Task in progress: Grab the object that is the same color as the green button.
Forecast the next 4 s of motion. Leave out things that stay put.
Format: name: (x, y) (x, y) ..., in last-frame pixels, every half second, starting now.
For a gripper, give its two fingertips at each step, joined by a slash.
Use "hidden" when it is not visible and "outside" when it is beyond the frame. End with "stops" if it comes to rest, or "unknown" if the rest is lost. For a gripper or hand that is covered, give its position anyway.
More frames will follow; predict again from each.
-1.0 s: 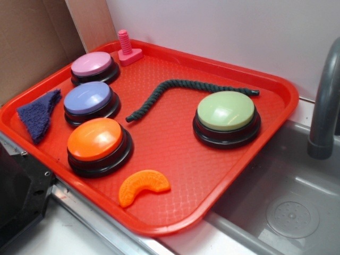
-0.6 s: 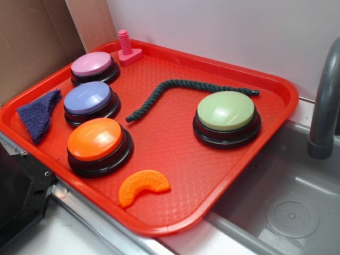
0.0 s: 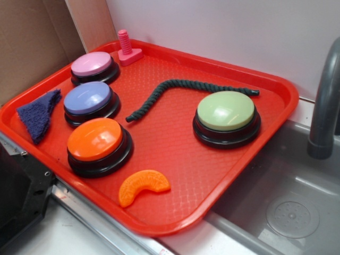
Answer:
dark green rope: (185, 86) (185, 86) (185, 86) (185, 86) (185, 86) (185, 86) (184, 88) (185, 88) (163, 87)
robot gripper: outside outside (163, 58)/(167, 38) (154, 78)/(163, 57) (149, 84)/(161, 61) (160, 94)/(170, 71) (167, 104)/(175, 81) (172, 97)/(176, 86) (151, 95)/(155, 85)

